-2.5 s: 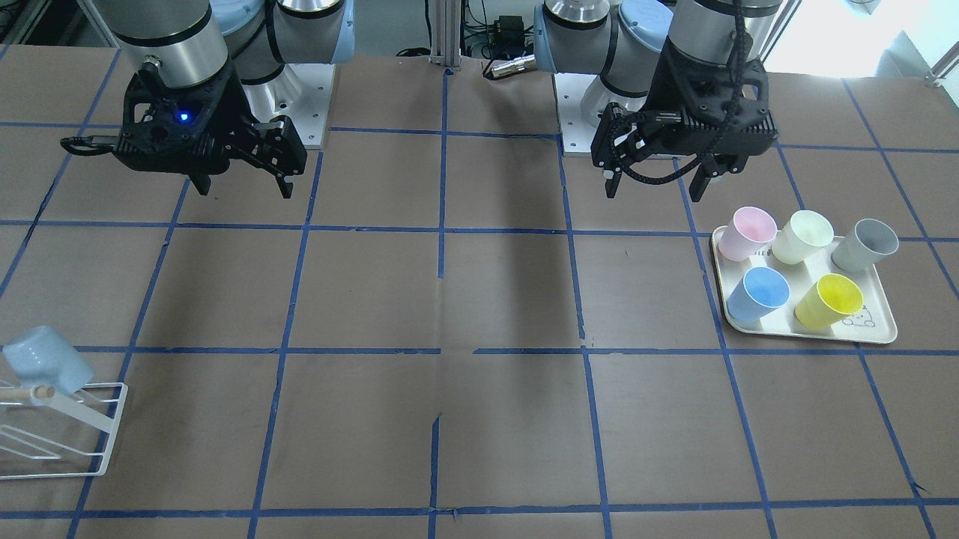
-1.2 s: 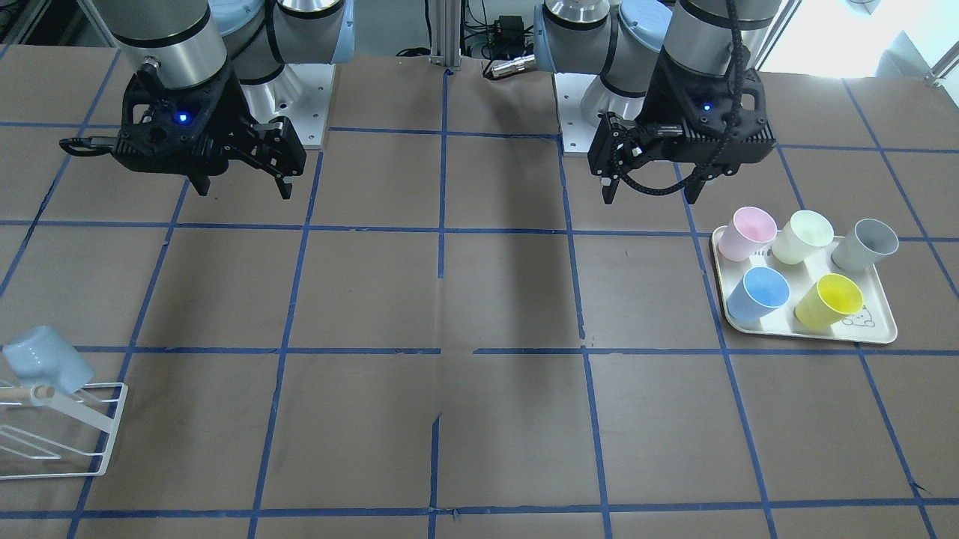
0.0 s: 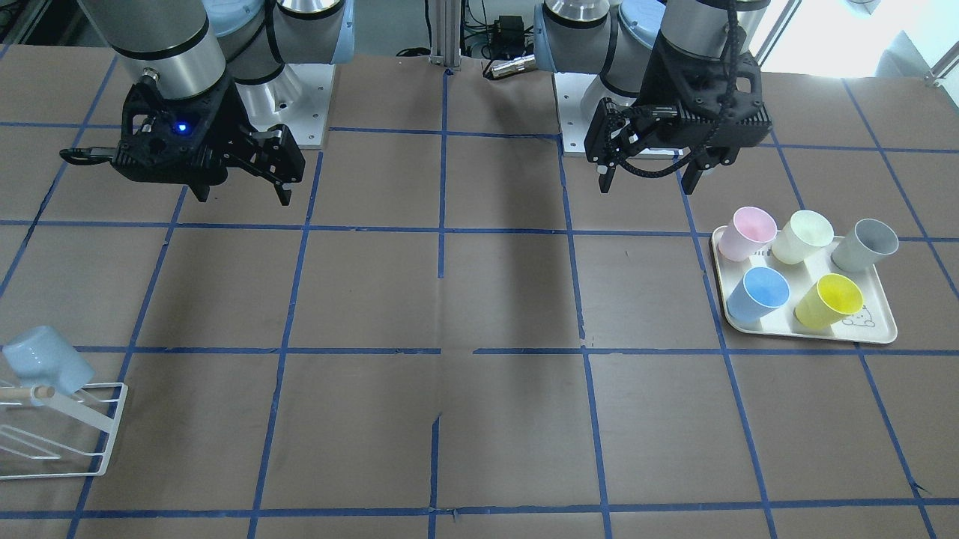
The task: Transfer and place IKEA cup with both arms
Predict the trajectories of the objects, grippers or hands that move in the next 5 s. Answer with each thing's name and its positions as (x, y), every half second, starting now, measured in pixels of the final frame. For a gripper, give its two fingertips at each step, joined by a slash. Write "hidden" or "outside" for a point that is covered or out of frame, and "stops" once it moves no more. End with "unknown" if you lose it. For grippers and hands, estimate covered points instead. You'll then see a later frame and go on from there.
robot's right gripper: (282, 199)/(207, 196) (284, 206)/(209, 203) (287, 213)/(214, 210) (288, 220)/(214, 217) (289, 225)/(215, 223) (289, 228)/(216, 225) (282, 233)/(209, 230) (187, 239)/(110, 236) (36, 227)/outside outside (14, 281)/outside

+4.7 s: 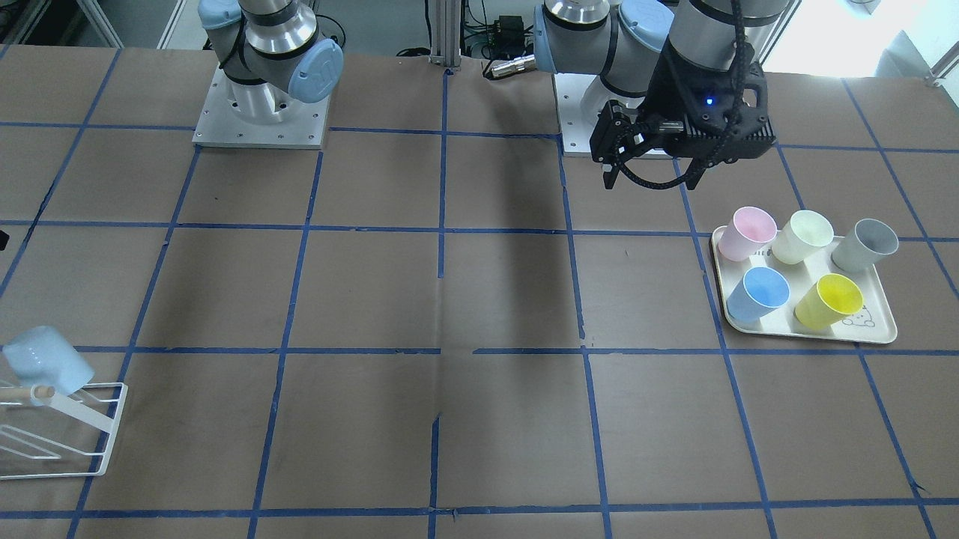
light blue cup: (48, 361) (48, 361) (48, 361) (48, 361) (47, 362) (46, 363) (42, 360) (28, 335) (94, 264) (183, 203) (306, 160)
robot's left gripper: (685, 185)/(611, 185) (684, 187)/(610, 187) (686, 185)/(612, 185) (686, 186)/(613, 186) (686, 184)/(612, 183) (687, 185)/(614, 185) (685, 188)/(612, 188) (686, 189)/(613, 188) (688, 189)/(614, 188) (689, 184)/(615, 184) (656, 194)/(587, 187)
robot's right gripper: outside (26, 305)/outside (48, 328)/outside (64, 326)/(2, 340) (67, 336)/(8, 349) (60, 340)/(4, 352) (51, 342)/(8, 351) (29, 305)/outside (67, 222)/(24, 235) (177, 168)/(152, 192) (294, 115)/(282, 150)

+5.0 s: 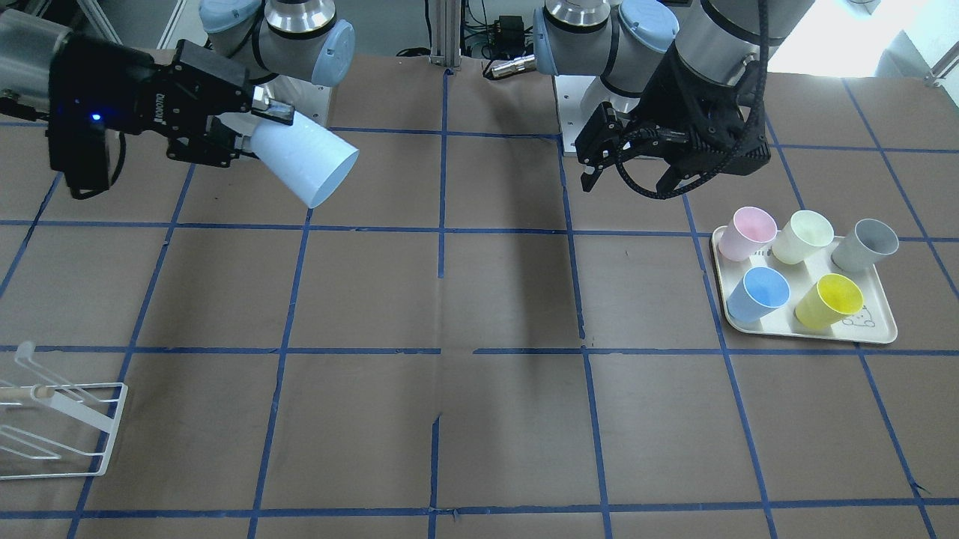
light blue cup: (306, 160) (351, 130) (397, 100) (420, 86) (422, 87) (423, 88) (425, 88) (429, 86) stops
robot's left gripper: (656, 193)/(587, 186) (623, 209)/(569, 198) (586, 204)/(556, 189) (539, 192)/(523, 178) (498, 169)/(489, 147) (467, 145)/(466, 116) (458, 141)/(460, 113) (449, 138)/(453, 113) (443, 129)/(445, 108) (439, 118)/(440, 114) (439, 112)/(440, 109)
robot's right gripper: (293, 116)/(281, 151) (365, 62)/(356, 102) (392, 47)/(383, 88) (406, 39)/(397, 82) (406, 41)/(398, 84) (406, 45)/(398, 87) (406, 44)/(398, 87) (411, 43)/(403, 86) (419, 41)/(410, 84) (420, 40)/(410, 83) (413, 23)/(400, 86)

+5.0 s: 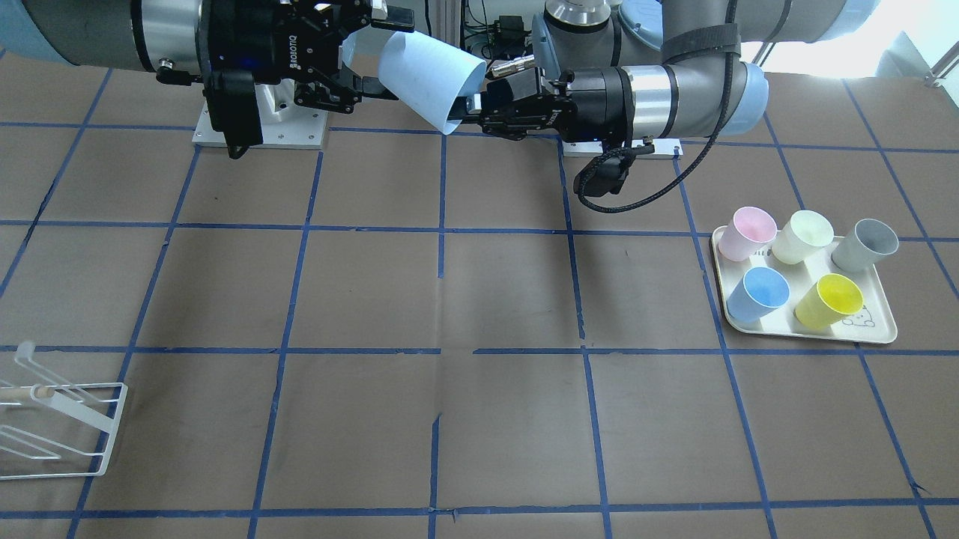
light blue cup: (433, 81) (471, 109) (510, 137) (584, 164) (693, 189) (802, 214) (834, 240) (867, 265) (899, 291) (896, 296) (891, 300)
robot's left gripper: (439, 112)/(440, 110) (447, 113)/(447, 111) (501, 150)/(501, 149) (607, 190)/(606, 189) (722, 213)/(720, 213) (831, 229)/(828, 228) (917, 254)/(915, 253) (950, 284)/(947, 283) (927, 309)/(925, 307) (909, 316)/(907, 314) (904, 319)/(902, 317)
robot's right gripper: (413, 23)/(400, 86) (395, 29)/(383, 90) (343, 53)/(320, 104) (276, 99)/(225, 123) (194, 133)/(124, 132) (202, 168)/(127, 159) (229, 201)/(151, 193) (246, 204)/(168, 198) (264, 207)/(186, 204) stops

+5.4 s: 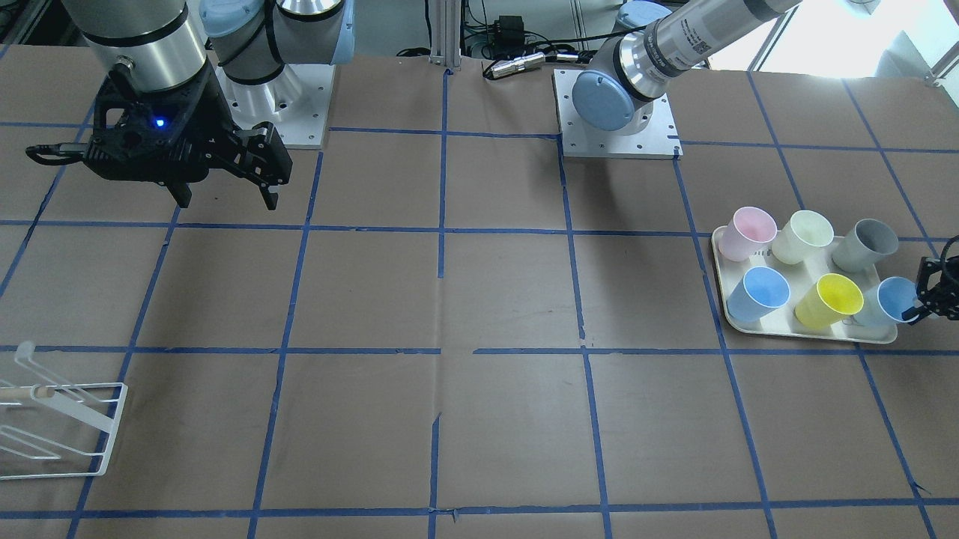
robot's left gripper: (906, 321)/(904, 319) (918, 330)/(895, 311) (949, 333)/(906, 301) (958, 344)/(907, 307) (898, 340)/(837, 305) (793, 303)/(724, 280) (682, 226)/(610, 216) (671, 194)/(597, 194) (705, 165)/(632, 167) (707, 169)/(632, 170) (704, 174)/(630, 175)
robot's right gripper: (269, 204)/(189, 202) (268, 205)/(189, 203) (265, 206)/(185, 204) (261, 207)/(180, 204) (258, 202)/(178, 199) (260, 201)/(179, 198) (257, 200)/(176, 197) (242, 199)/(159, 194) stops

